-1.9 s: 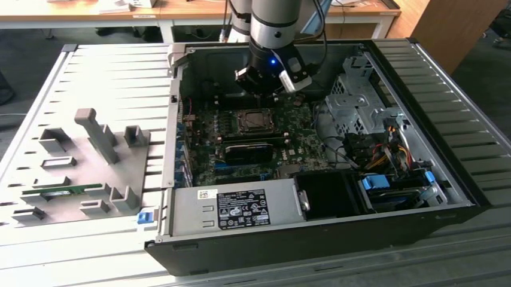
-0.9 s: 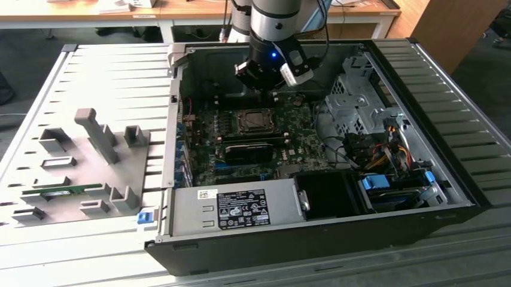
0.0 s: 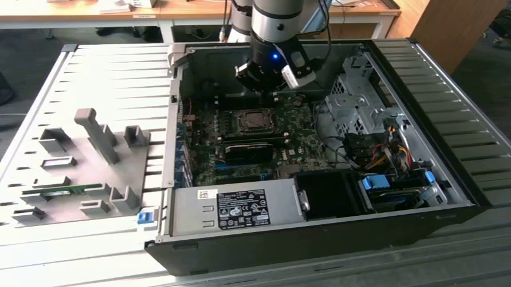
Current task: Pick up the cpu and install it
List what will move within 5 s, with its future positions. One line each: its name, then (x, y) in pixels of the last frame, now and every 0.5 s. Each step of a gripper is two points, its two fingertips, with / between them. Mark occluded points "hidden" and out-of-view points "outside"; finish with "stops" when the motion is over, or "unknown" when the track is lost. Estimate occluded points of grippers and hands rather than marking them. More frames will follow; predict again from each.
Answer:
gripper: (263, 107)/(263, 107) (265, 115)/(265, 115) (266, 121)/(266, 121) (265, 123)/(265, 123) (265, 125)/(264, 125) (263, 125)/(262, 125) (260, 126)/(260, 126) (255, 127)/(255, 127) (254, 129)/(254, 129) stops

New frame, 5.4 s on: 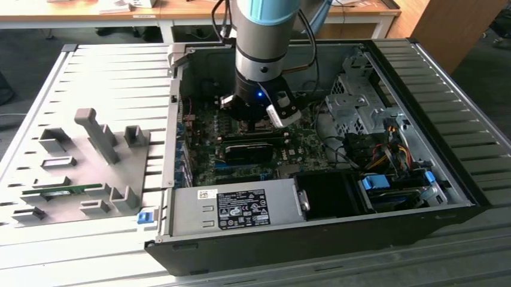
gripper: (251, 134)/(251, 134) (251, 135)/(251, 135) (249, 135)/(249, 135) (247, 136)/(247, 136) (247, 138)/(246, 138) (246, 140)/(245, 140) (243, 141)/(243, 141) stops

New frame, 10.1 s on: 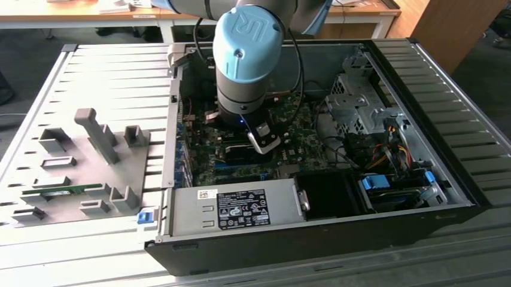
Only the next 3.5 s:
gripper: (237, 139)/(237, 139) (237, 138)/(237, 138) (237, 137)/(237, 137) (237, 135)/(237, 135) (237, 133)/(237, 133) (237, 131)/(237, 131) stops

